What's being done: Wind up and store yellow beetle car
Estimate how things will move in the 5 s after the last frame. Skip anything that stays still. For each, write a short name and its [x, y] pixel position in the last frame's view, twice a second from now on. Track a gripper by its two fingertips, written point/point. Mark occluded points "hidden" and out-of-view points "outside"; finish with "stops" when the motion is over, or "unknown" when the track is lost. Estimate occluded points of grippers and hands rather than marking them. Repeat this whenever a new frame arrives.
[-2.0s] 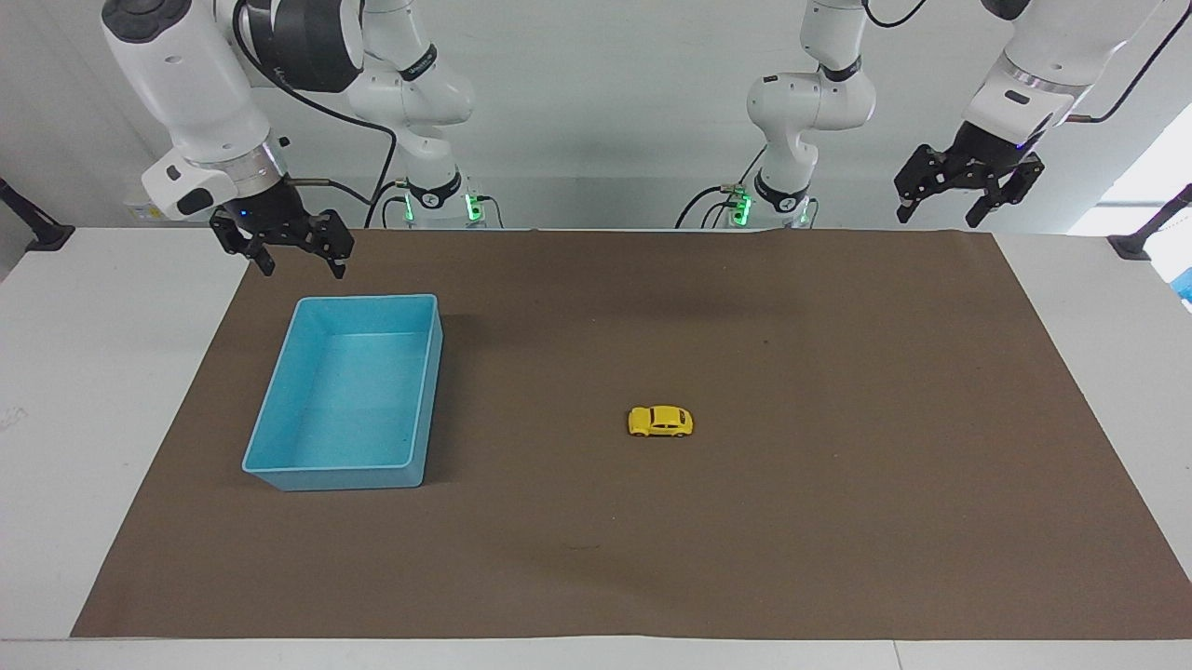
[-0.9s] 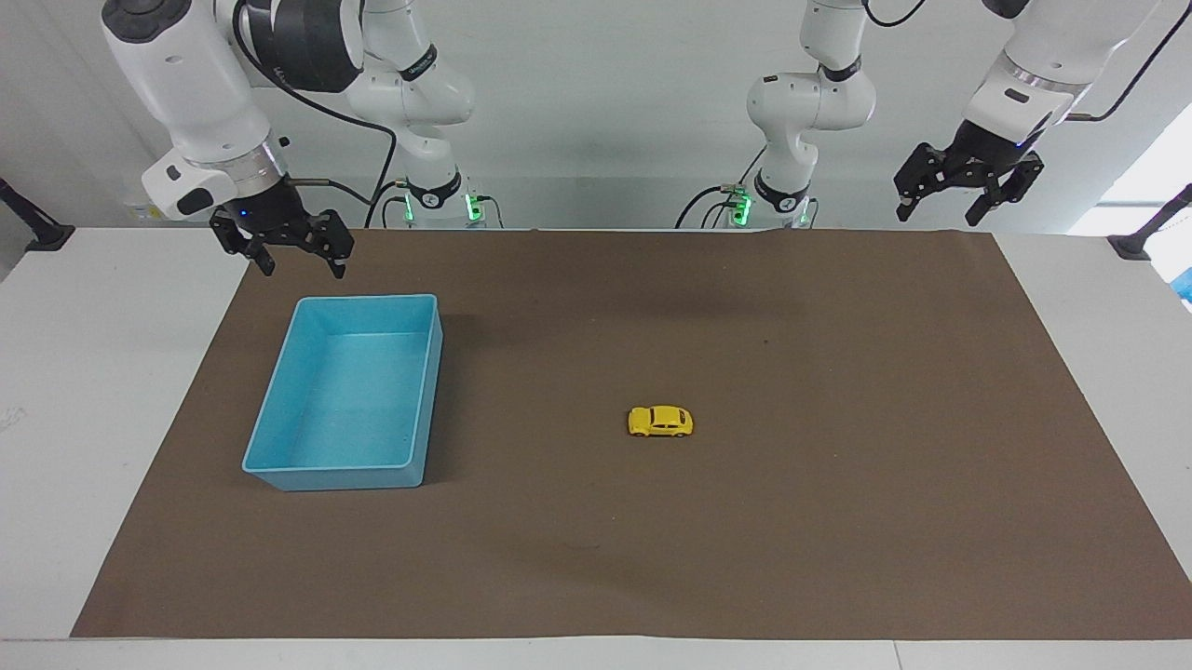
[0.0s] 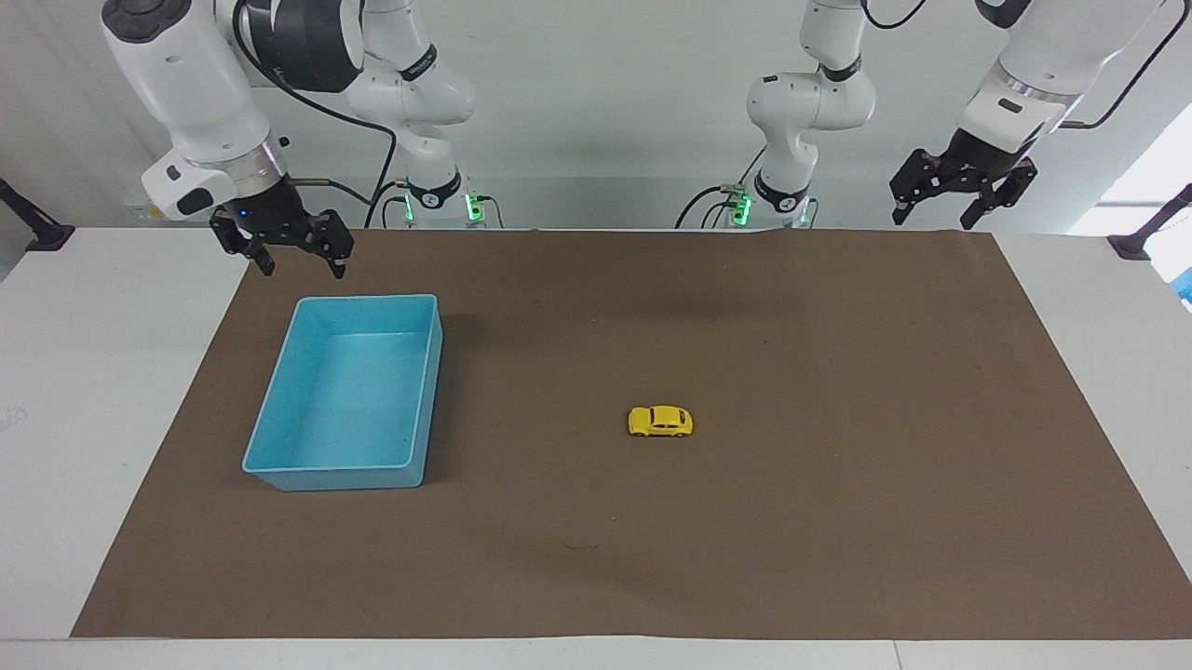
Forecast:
yellow toy beetle car: [659, 421] [659, 421] [659, 421] [659, 421] [659, 421] [659, 421] [659, 421] [659, 421] [661, 422] [666, 426] [701, 424]
robot's left gripper: [903, 219]/[966, 222] [892, 239]/[953, 241] [878, 275]/[932, 268] [877, 297]/[916, 274] [839, 337]/[849, 297] [786, 383]/[772, 338] [711, 418]/[694, 375] [666, 441]/[653, 398] [661, 440]/[655, 418] [675, 438]/[671, 417] [728, 438]/[724, 417]

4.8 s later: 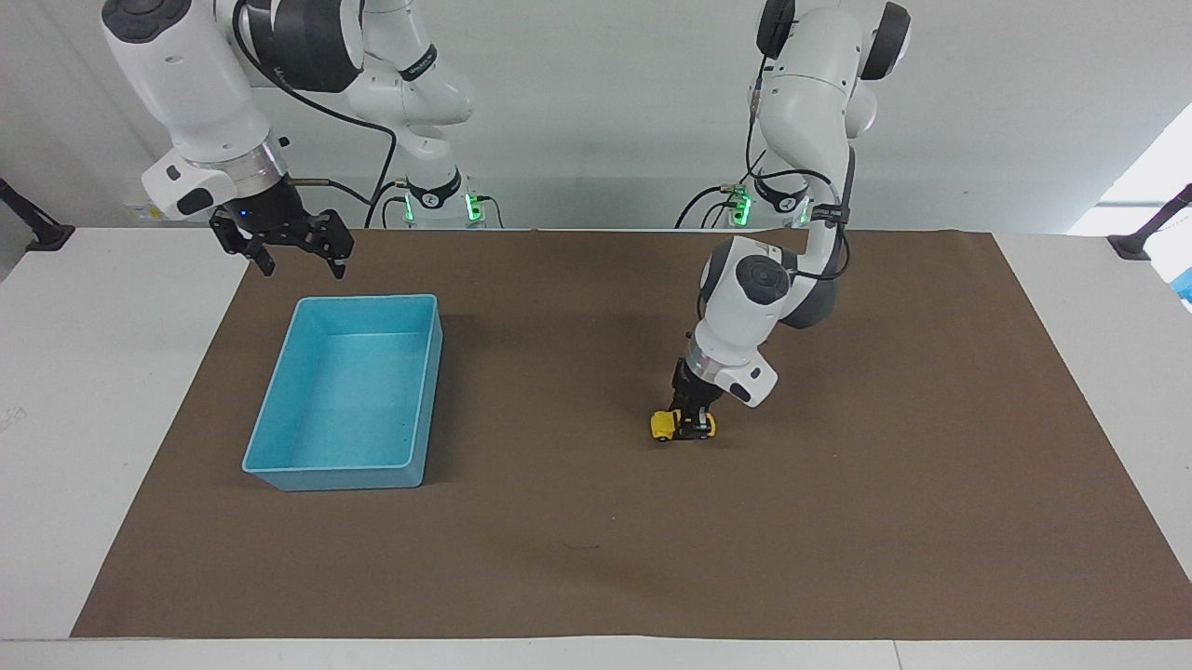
yellow toy beetle car: [682, 424] [731, 424] [743, 424] [667, 426] [503, 434] [462, 434] stops
robot's left gripper: [706, 438]/[701, 417] [743, 439]/[738, 417] [745, 434]/[738, 388] [749, 422]/[742, 375] [757, 426]/[750, 379] [785, 423]/[779, 376] [821, 389]/[830, 348] [845, 364]/[874, 335] [866, 334]/[912, 319] [886, 313]/[942, 309] [901, 273]/[962, 272]
robot's right gripper: [272, 270]/[338, 273] [272, 270]/[338, 273] [272, 270]/[338, 273] [272, 270]/[338, 273] [272, 270]/[338, 273] [272, 270]/[338, 273] [275, 270]/[341, 273] [308, 270]/[367, 284] [335, 280]/[379, 308] [366, 275]/[390, 316] [415, 271]/[419, 318]

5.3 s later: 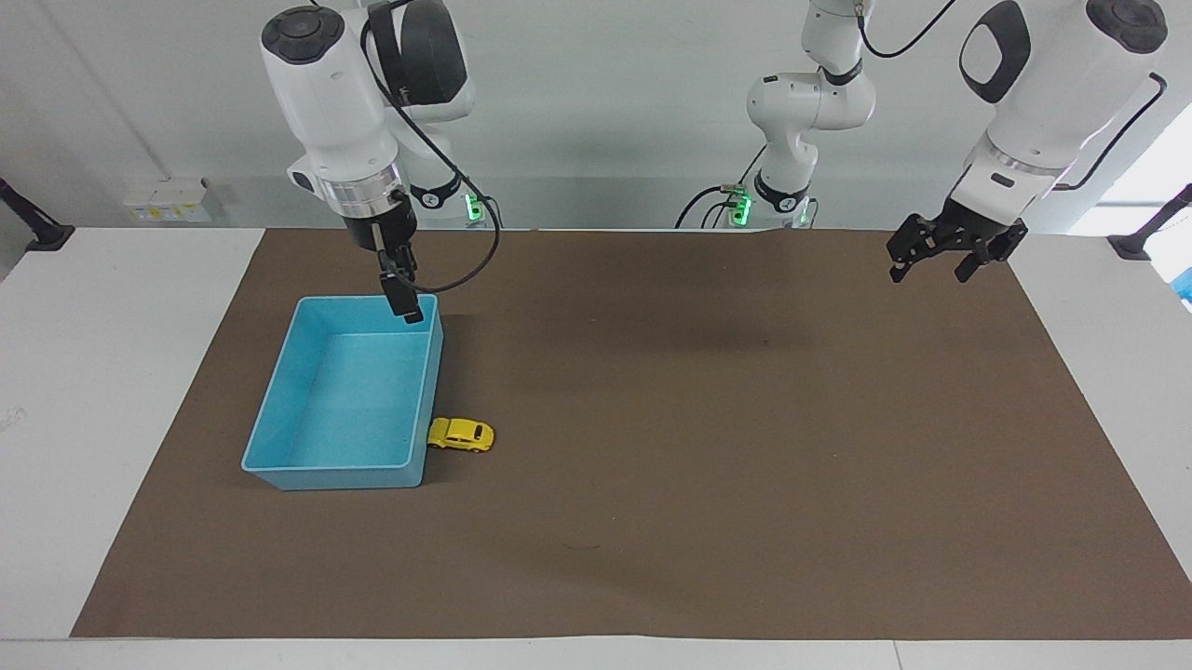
yellow toy beetle car: [460, 434] [460, 434] [460, 434] [460, 434] [460, 434] [463, 433] [473, 432] [477, 418] [474, 395] [459, 376] [416, 369]
robot's right gripper: [437, 280]/[439, 327] [454, 320]/[457, 369] [463, 361]/[466, 410] [464, 391]/[465, 439] [473, 414]/[472, 459] [474, 423]/[473, 457] [486, 423]/[487, 448] [492, 414]/[493, 439] [494, 377]/[493, 402] [479, 355]/[485, 380] [425, 350]/[438, 373]

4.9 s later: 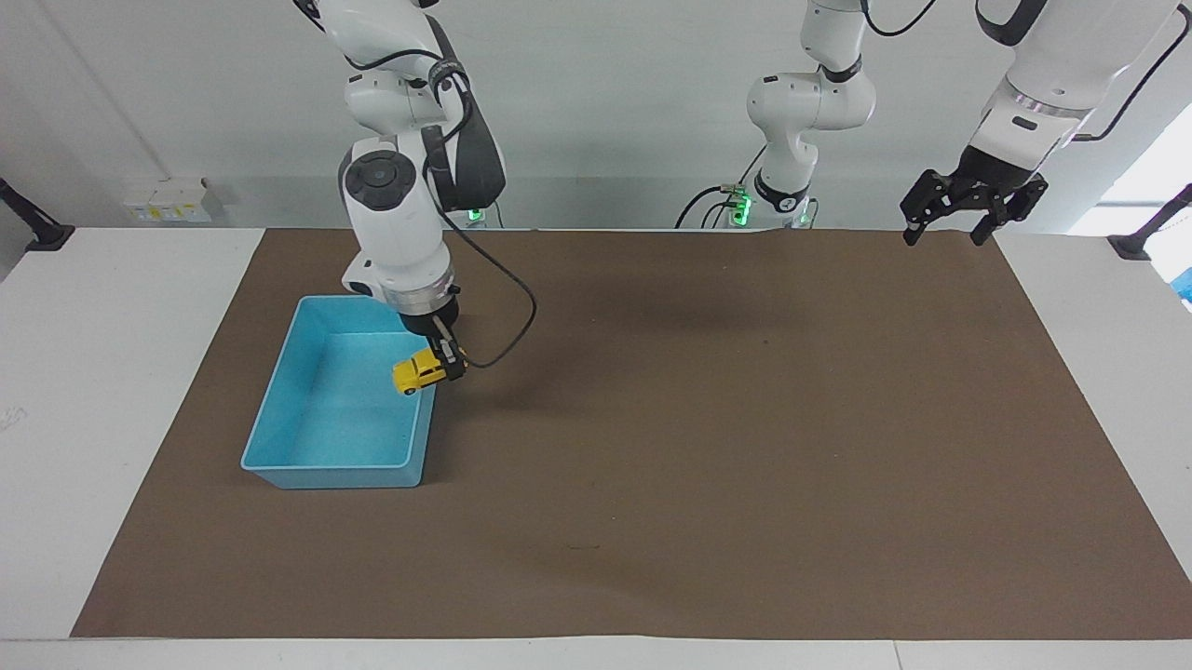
yellow toy beetle car: [426, 369] [384, 368] [330, 366] [317, 368] [333, 376] [356, 390] [365, 398] stops
robot's right gripper: [440, 352]/[452, 375] [376, 347]/[392, 369] [324, 341]/[344, 359] [316, 347]/[343, 357] [332, 354]/[359, 360] [354, 370]/[381, 372] [356, 382]/[384, 381] [341, 379]/[392, 377] [327, 363]/[381, 361] [299, 333]/[359, 332] [273, 289]/[338, 289]

